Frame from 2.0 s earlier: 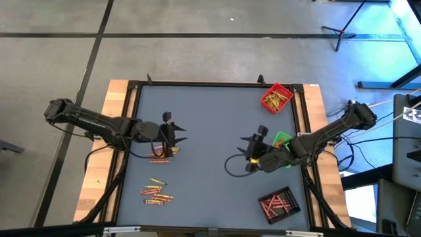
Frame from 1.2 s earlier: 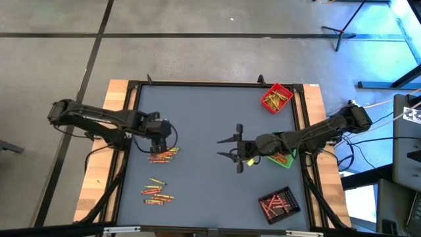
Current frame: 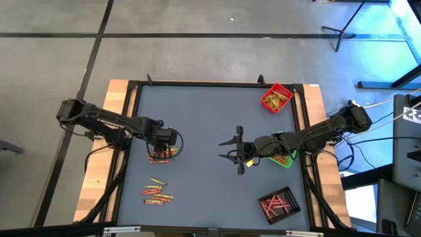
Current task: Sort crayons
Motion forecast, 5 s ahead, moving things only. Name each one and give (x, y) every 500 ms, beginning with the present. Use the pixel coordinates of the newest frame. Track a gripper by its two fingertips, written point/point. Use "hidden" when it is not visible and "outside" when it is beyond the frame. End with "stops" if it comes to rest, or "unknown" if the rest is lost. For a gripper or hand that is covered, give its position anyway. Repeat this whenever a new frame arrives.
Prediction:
red crayon: (159, 147) hidden hidden hidden (183, 138) (193, 145) (198, 148) (201, 151) (203, 154) hidden hidden
robot's left gripper: (165, 141)/(165, 147) (159, 142)/(160, 147) (159, 144)/(159, 147) (160, 138)/(160, 139) (179, 133)/(179, 134) (198, 144)/(198, 145) (206, 151)/(206, 152) (207, 152)/(206, 153) (206, 152)/(206, 155) (197, 148)/(196, 154) (198, 147)/(197, 153)
robot's right gripper: (218, 155)/(218, 145) (218, 155)/(218, 145) (218, 155)/(218, 145) (219, 155)/(218, 145) (219, 157)/(219, 144) (217, 157)/(218, 142) (210, 157)/(210, 144) (202, 158)/(202, 150) (201, 156)/(202, 154) (218, 163)/(218, 161) (243, 185)/(243, 183)

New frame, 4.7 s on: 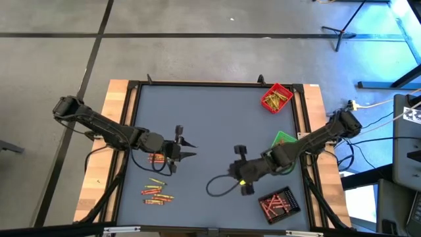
robot's left gripper: (197, 148)/(196, 153) (198, 147)/(197, 152) (199, 146)/(198, 151) (199, 146)/(198, 151) (198, 142)/(197, 147) (180, 141)/(180, 146) (166, 142)/(166, 147) (172, 143)/(172, 148) (173, 145)/(172, 149) stops
robot's right gripper: (228, 173)/(228, 172) (253, 192)/(253, 190) (271, 199)/(271, 197) (268, 199)/(272, 193) (242, 166)/(244, 158) (223, 154)/(224, 146) (212, 149)/(212, 141) stops

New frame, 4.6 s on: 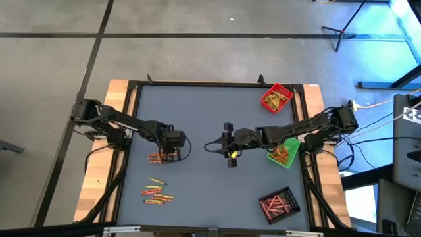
yellow crayon: (171, 149) hidden hidden (191, 142) (199, 149) (199, 147) (201, 146) hidden hidden hidden hidden
robot's left gripper: (173, 146)/(173, 149) (174, 147)/(174, 147) (178, 137)/(178, 137) (194, 141)/(194, 141) (202, 148)/(202, 148) (203, 147)/(203, 148) (202, 145)/(202, 151) (195, 143)/(194, 149) stops
robot's right gripper: (213, 151)/(212, 143) (212, 151)/(212, 142) (212, 151)/(212, 139) (208, 149)/(208, 137) (201, 152)/(201, 140) (200, 149)/(200, 146) (201, 147)/(201, 146) (222, 150)/(222, 149) (248, 147)/(249, 146) (266, 112)/(267, 111) (271, 93)/(272, 92)

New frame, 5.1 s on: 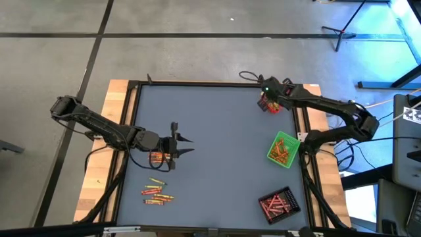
yellow crayon: hidden hidden hidden (170, 153) (170, 153) (170, 153) (170, 153) (170, 153) hidden hidden (188, 142)
robot's left gripper: (195, 143)/(194, 149) (195, 143)/(194, 149) (195, 143)/(194, 150) (192, 140)/(192, 146) (174, 133)/(174, 139) (167, 142)/(167, 147) (169, 147)/(168, 151) (170, 147)/(169, 152) (170, 148)/(170, 150) (176, 143)/(176, 143) (191, 142)/(191, 143)
robot's right gripper: (270, 92)/(271, 92) (270, 98)/(272, 97) (255, 100)/(261, 95) (228, 119)/(231, 112) (223, 125)/(226, 117) (218, 135)/(219, 127) stops

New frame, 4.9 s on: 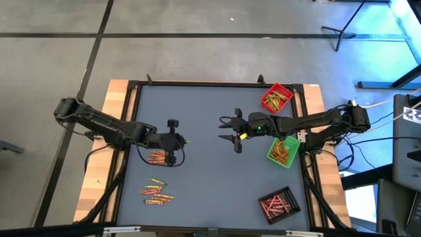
yellow crayon: (185, 142) (197, 145) (196, 143) (196, 145) (197, 144) (197, 144) hidden hidden hidden hidden hidden
robot's left gripper: (186, 141)/(186, 141) (201, 145)/(201, 145) (200, 145)/(200, 145) (200, 145)/(200, 145) (201, 143)/(200, 144) (201, 143)/(200, 146) (194, 135)/(194, 141) (189, 132)/(189, 139) stops
robot's right gripper: (218, 136)/(219, 128) (218, 136)/(218, 128) (211, 141)/(209, 133) (202, 152)/(200, 143) (198, 146)/(198, 138) (198, 145)/(198, 143) (202, 138)/(202, 138) (228, 118)/(228, 117) (253, 103)/(253, 103) (268, 94)/(269, 93) (274, 96)/(275, 96)

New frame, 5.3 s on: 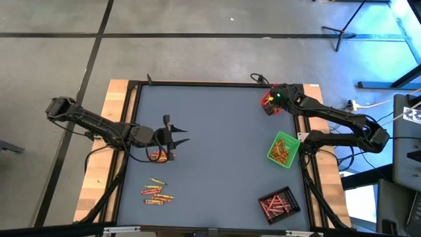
orange crayon: (166, 157) (166, 157) (166, 157) (166, 157) (166, 157) (166, 157) (166, 157) (165, 157) (165, 155) (182, 145) (197, 148)
robot's left gripper: (189, 132)/(190, 139) (189, 132)/(190, 139) (189, 133)/(189, 139) (179, 145)/(178, 151) (171, 150)/(170, 155) (170, 148)/(169, 153) (170, 150)/(169, 155) (168, 149)/(167, 154) (169, 148)/(169, 149) (180, 144)/(180, 144) (198, 145)/(198, 145)
robot's right gripper: (274, 96)/(275, 96) (270, 97)/(277, 93) (241, 105)/(245, 98) (224, 136)/(225, 127) (220, 149)/(220, 139) (221, 150)/(220, 140) (221, 150)/(220, 140) (221, 150)/(220, 140) (221, 150)/(220, 140) (220, 149)/(220, 137) (219, 147)/(219, 134)

